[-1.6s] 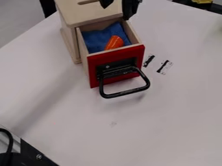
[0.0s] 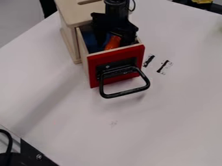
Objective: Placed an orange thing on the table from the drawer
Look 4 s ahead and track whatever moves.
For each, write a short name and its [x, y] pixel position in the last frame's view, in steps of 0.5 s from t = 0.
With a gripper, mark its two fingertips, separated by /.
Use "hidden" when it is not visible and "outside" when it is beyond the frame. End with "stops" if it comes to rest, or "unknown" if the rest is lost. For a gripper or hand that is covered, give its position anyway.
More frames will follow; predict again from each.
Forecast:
orange toy carrot: [113, 45] [112, 46] [111, 38] [134, 54] [156, 70] [166, 81] [167, 85] [167, 83] [165, 82]
black robot gripper: [100, 46]/[123, 55] [104, 46]/[120, 53] [105, 36]/[120, 43] [128, 52]/[142, 60] [151, 68]/[164, 78] [161, 79]/[173, 90] [161, 82]/[174, 95] [161, 72]/[178, 90] [167, 57]/[186, 74]

